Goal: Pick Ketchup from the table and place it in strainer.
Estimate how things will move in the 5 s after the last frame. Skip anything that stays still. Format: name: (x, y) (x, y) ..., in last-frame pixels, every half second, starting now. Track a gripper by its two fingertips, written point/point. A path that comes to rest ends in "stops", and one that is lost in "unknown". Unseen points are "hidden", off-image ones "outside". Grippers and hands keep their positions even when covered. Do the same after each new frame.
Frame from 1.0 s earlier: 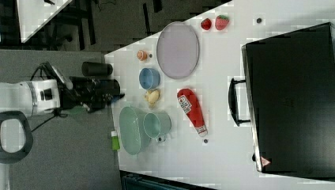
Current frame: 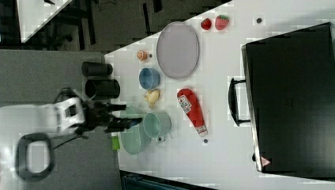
red ketchup bottle: (192, 110) (192, 110) (192, 110) (192, 110) (188, 111) (185, 111) (173, 111) (149, 119) (126, 128) (122, 131) (128, 131)
robot gripper: (142, 120)/(127, 107) (160, 114)/(147, 105) (178, 108)/(167, 102) (194, 104)/(185, 100) (193, 105)/(184, 102) (191, 107)/(183, 104) (181, 109)/(174, 106) (156, 117)/(149, 115) (133, 127)/(126, 124) (128, 131)/(122, 128) (132, 132)/(126, 130)

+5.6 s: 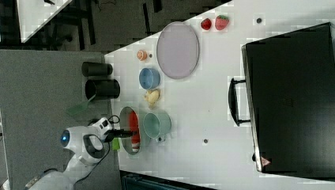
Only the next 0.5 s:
robot gripper: (137, 133)/(132, 131) (117, 129)/(107, 124)

